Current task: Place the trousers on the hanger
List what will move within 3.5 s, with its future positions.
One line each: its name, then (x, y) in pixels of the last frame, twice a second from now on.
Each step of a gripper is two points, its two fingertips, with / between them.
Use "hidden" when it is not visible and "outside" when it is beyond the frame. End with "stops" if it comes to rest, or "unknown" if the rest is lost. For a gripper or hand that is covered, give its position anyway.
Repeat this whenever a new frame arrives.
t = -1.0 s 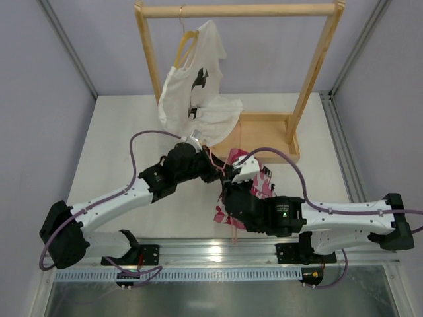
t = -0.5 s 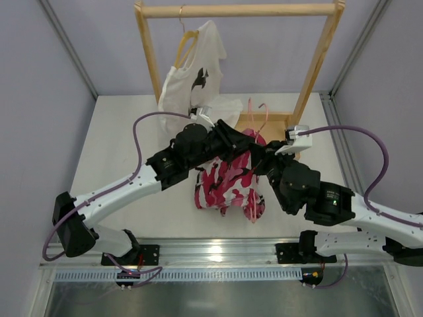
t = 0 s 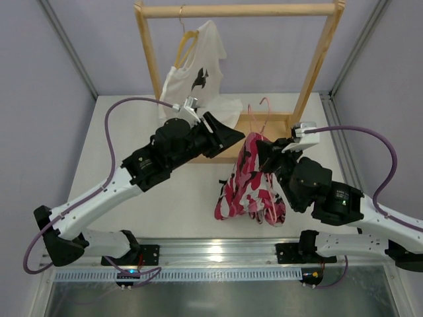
pink camouflage trousers: (251, 184) (253, 176) (268, 159) (271, 131) (263, 117) (272, 102) (265, 96) (265, 98)
pink hanger: (264, 159) (268, 152) (283, 129) (287, 93) (283, 73) (285, 62) (280, 58) (278, 60)
robot's left gripper: (236, 140)/(244, 135) (229, 163)/(238, 159) (222, 153)/(233, 150) (213, 155)/(224, 152) (205, 156)/(217, 152) (202, 154)/(216, 151) (205, 156)/(221, 153) (196, 141)/(220, 140)
robot's right gripper: (258, 140)/(259, 140) (264, 132)/(264, 132) (279, 107)/(279, 107) (286, 69)/(286, 69) (280, 55)/(280, 55) (284, 39)/(284, 39) (273, 48)/(278, 48) (287, 96)/(313, 101)

